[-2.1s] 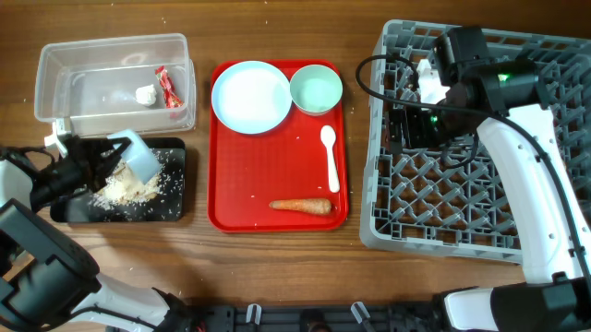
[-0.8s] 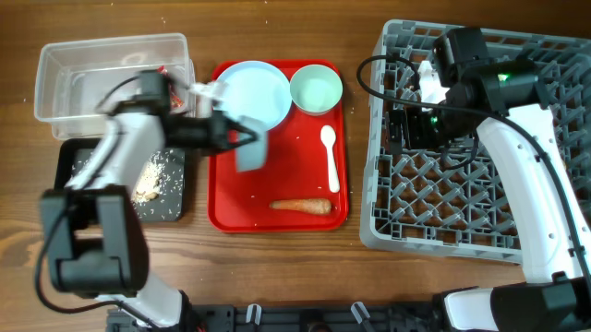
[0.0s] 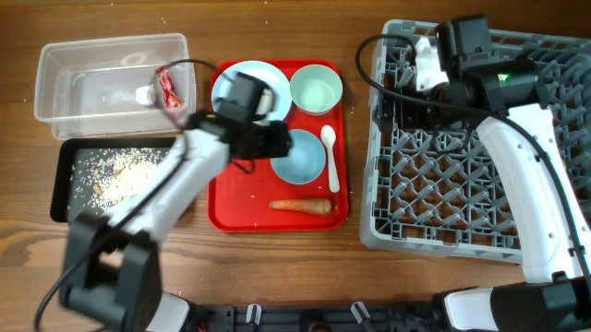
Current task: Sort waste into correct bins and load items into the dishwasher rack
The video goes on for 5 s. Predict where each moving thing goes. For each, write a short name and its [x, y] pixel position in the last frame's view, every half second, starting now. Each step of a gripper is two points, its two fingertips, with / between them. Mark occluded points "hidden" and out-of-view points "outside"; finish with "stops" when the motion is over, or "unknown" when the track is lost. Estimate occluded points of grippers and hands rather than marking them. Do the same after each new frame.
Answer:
light blue bowl: [298, 157] [297, 154] [295, 152] [306, 140] [323, 119] hidden hidden hidden hidden hidden [524, 111]
robot's left gripper: [266, 146]/[290, 144] [163, 163]/[189, 148] stops
robot's right gripper: [372, 114]/[419, 114] [309, 133]/[346, 128] [310, 155]/[325, 155] [318, 157]/[328, 157] [342, 131]/[342, 131] outside outside [558, 119]/[559, 119] [528, 105]/[560, 120] [386, 63]/[420, 66] [321, 89]/[349, 91]

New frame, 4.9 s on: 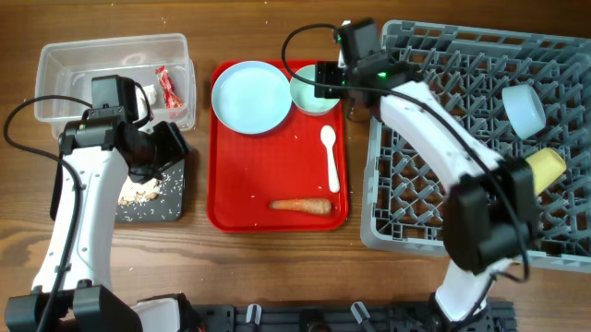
pale green bowl: [316, 89] [315, 95] [314, 101] [353, 73] [489, 58] [537, 62] [500, 61] [488, 70] [477, 79] [473, 83] [473, 83]
robot's right gripper: [318, 79]/[350, 80] [332, 97]/[341, 98] [339, 103]/[340, 103] [360, 73]/[361, 73] [550, 55]/[550, 55] [544, 59]/[545, 59] [503, 70]/[503, 70] [426, 89]/[453, 90] [285, 73]/[318, 68] [275, 104]/[298, 108] [285, 114]/[291, 116]

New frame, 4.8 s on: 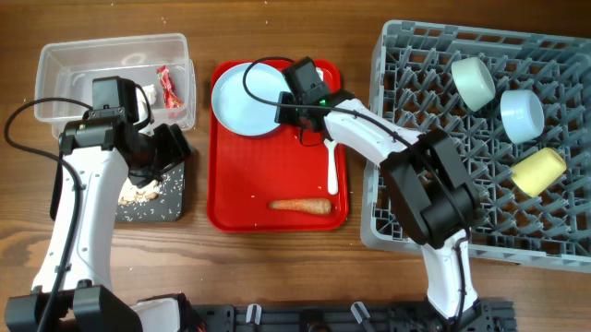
light blue plate: [251, 99] [260, 113] [296, 82] hidden [456, 66] [463, 66] [447, 77] [434, 84] stops
robot's right gripper: [279, 110]/[298, 114] [300, 118]/[300, 119] [345, 78]/[345, 78] [489, 38]/[490, 38] [476, 57]/[476, 57] [488, 66]/[489, 66] [447, 65]/[467, 62] [391, 74]/[432, 70] [307, 118]/[341, 114] [304, 140]/[336, 139] [308, 143]/[334, 142]

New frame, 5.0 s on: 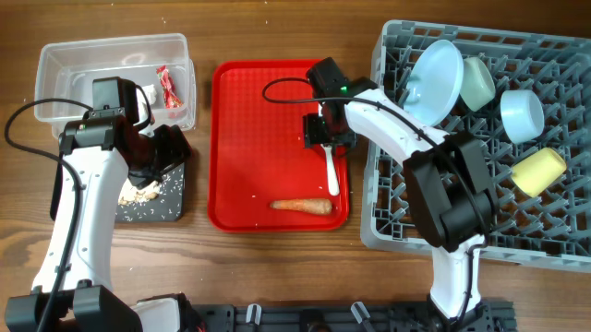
white plastic spoon: [330, 161] [329, 161] [329, 161] [329, 165] [356, 151] [371, 161] [383, 180] hidden hidden hidden hidden
robot's left gripper: [162, 171]/[192, 153] [162, 171]/[192, 153] [162, 171]/[192, 153] [162, 172]/[192, 153] [162, 173]/[192, 154] [162, 173]/[192, 154] [162, 173]/[192, 154] [163, 173]/[192, 155] [240, 160]/[278, 163] [287, 187]/[313, 220] [291, 186]/[315, 218]
robot's right gripper: [308, 143]/[334, 142] [317, 142]/[335, 142] [317, 141]/[334, 141] [320, 142]/[333, 142] [340, 116]/[354, 116] [390, 119]/[405, 121] [385, 127]/[402, 129] [383, 128]/[402, 130] [408, 118]/[441, 126] [416, 119]/[448, 128] [416, 120]/[448, 129]

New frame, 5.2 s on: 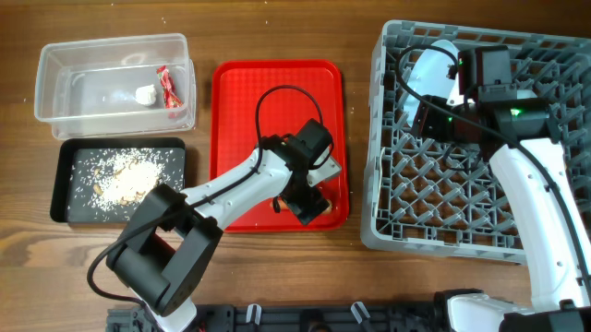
orange carrot: [302, 206] [303, 204] [301, 199] [267, 182] [152, 147] [113, 172] [119, 174] stops
robot's left gripper: [291, 186]/[315, 217] [291, 188]/[314, 218] [298, 204]/[303, 211] [279, 183]/[283, 186] [132, 154]/[138, 152] [120, 179]/[124, 175] [120, 187]/[131, 176] [201, 135]/[236, 129] [185, 198]/[229, 188] [167, 199]/[216, 197] [158, 198]/[209, 198]
robot's right gripper: [416, 120]/[448, 129] [416, 121]/[448, 130] [416, 121]/[448, 130] [416, 123]/[448, 132] [416, 123]/[448, 132] [416, 123]/[448, 132] [416, 123]/[449, 132] [385, 119]/[424, 127] [384, 155]/[424, 162] [407, 149]/[455, 154] [416, 183]/[464, 188]

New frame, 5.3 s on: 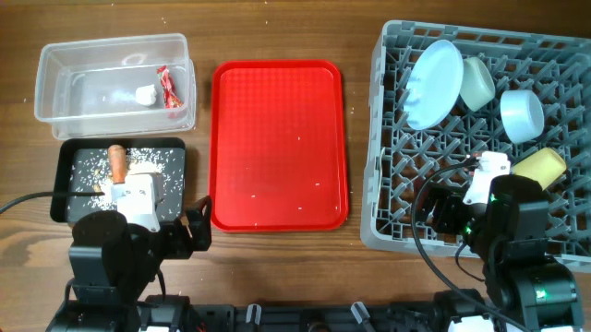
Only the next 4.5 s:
robot's left gripper: [158, 199]/[209, 199] [158, 199]/[209, 199] [158, 199]/[209, 199] [158, 199]/[209, 199] [158, 199]/[209, 199] [158, 199]/[209, 199] [158, 199]/[209, 199] [156, 206]/[205, 205] [150, 167]/[200, 171] [159, 175]/[206, 178]
robot's right gripper: [416, 182]/[464, 188] [423, 169]/[477, 166] [416, 175]/[469, 163] [406, 176]/[456, 164] [417, 171]/[466, 166] stops

